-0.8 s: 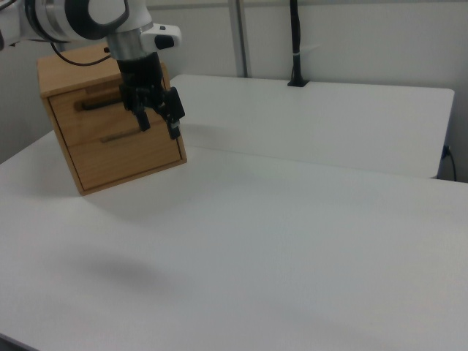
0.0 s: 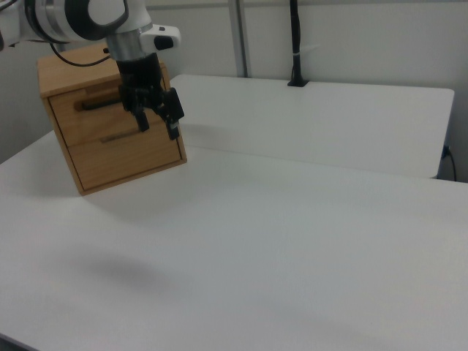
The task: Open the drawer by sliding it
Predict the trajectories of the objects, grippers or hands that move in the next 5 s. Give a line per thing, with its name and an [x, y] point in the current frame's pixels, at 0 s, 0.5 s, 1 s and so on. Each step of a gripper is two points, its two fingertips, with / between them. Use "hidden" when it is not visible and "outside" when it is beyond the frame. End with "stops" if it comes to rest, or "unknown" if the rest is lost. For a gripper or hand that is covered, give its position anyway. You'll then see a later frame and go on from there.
gripper: [175, 138]/[147, 131] [173, 141]/[147, 133] [168, 145]/[148, 135] [153, 140]/[138, 122] [137, 122]/[126, 99] [127, 117]/[115, 92] [121, 119]/[110, 94] [117, 107]/[111, 92] [117, 105]/[114, 97] stops

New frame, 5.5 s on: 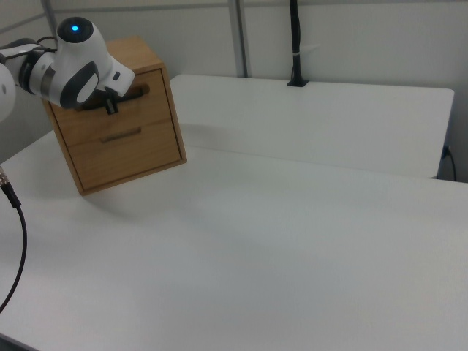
wooden drawer with black handle: [107, 98] [107, 98] [107, 98] [108, 99] [108, 100] [110, 105] [115, 118] [121, 127] stops
gripper: [115, 110]/[113, 105] [116, 110]/[113, 102] [117, 110]/[114, 101] [115, 107]/[113, 100] [115, 106]/[113, 102] [118, 112]/[116, 108] [125, 128]/[124, 123] [136, 138]/[134, 133] [137, 122]/[130, 98] [141, 135]/[123, 117] [152, 140]/[124, 136]

